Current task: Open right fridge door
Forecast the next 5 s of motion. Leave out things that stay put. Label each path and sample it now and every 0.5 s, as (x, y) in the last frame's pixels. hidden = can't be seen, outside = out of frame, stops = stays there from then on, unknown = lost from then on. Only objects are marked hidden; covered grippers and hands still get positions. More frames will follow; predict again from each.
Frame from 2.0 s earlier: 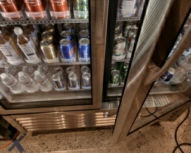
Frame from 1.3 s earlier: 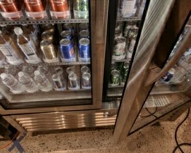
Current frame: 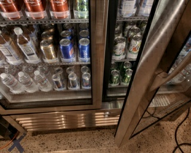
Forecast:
steel-framed glass fridge door: (162, 68) (163, 70) (164, 72) (165, 75) (166, 79) (167, 84) (168, 92) (168, 99) (170, 106) (171, 115) (173, 125)

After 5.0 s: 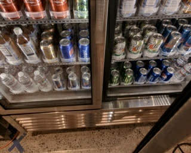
steel-framed glass fridge door: (173, 125) (174, 129) (176, 133) stops

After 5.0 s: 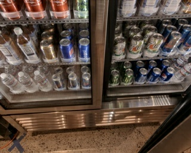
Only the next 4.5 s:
steel-framed glass fridge door: (176, 133) (176, 133) (176, 133) (177, 133) (180, 133) (179, 133) (180, 133) (180, 133) (181, 132) (182, 132)

